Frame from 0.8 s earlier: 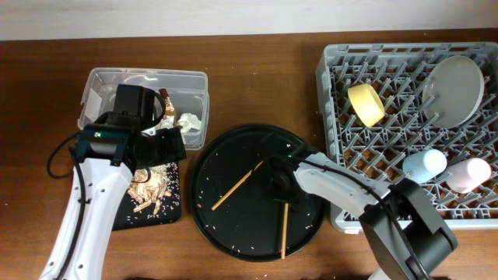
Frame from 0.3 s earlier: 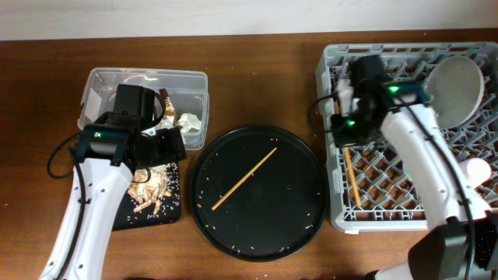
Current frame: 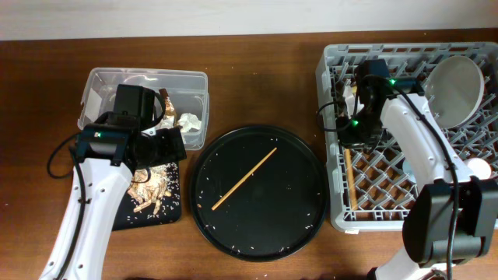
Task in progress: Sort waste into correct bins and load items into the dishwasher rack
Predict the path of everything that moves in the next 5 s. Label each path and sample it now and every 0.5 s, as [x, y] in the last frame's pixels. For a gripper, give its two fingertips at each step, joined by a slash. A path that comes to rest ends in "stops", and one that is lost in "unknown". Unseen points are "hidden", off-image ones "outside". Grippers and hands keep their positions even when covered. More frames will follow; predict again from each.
wooden chopstick: [244, 179] [244, 179] [244, 179] [244, 179] [262, 183] [306, 165] [331, 164] [346, 163] stops
robot's left gripper: [140, 159]/[179, 148] [140, 159]/[179, 148] [139, 161]/[178, 150] [113, 173]/[153, 153] [113, 173]/[153, 154] [113, 174]/[153, 154] [113, 174]/[153, 154] [119, 158]/[160, 144] [131, 174]/[173, 168] [118, 199]/[163, 193] [118, 200]/[163, 194]
robot's right gripper: [343, 144]/[350, 144] [332, 125]/[343, 124] [240, 165]/[258, 165] [242, 175]/[258, 177] [255, 179]/[257, 179] [304, 150]/[304, 150] [346, 147]/[353, 146] [355, 125]/[370, 126] [354, 150]/[378, 149] [351, 188]/[392, 184] [350, 190]/[390, 185]

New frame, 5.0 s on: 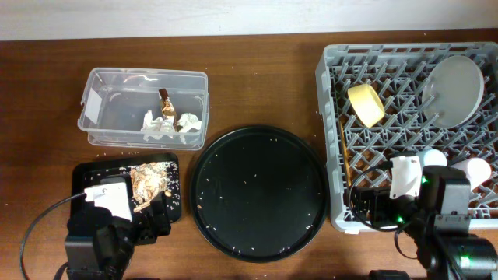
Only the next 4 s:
robot's left gripper: [118, 200]/[163, 194] [118, 200]/[163, 194] [118, 200]/[163, 194] [118, 200]/[163, 194] [124, 200]/[167, 195] [135, 177]/[176, 177] stops
robot's right gripper: [350, 190]/[390, 185] [348, 174]/[391, 164] [350, 172]/[391, 169] stops

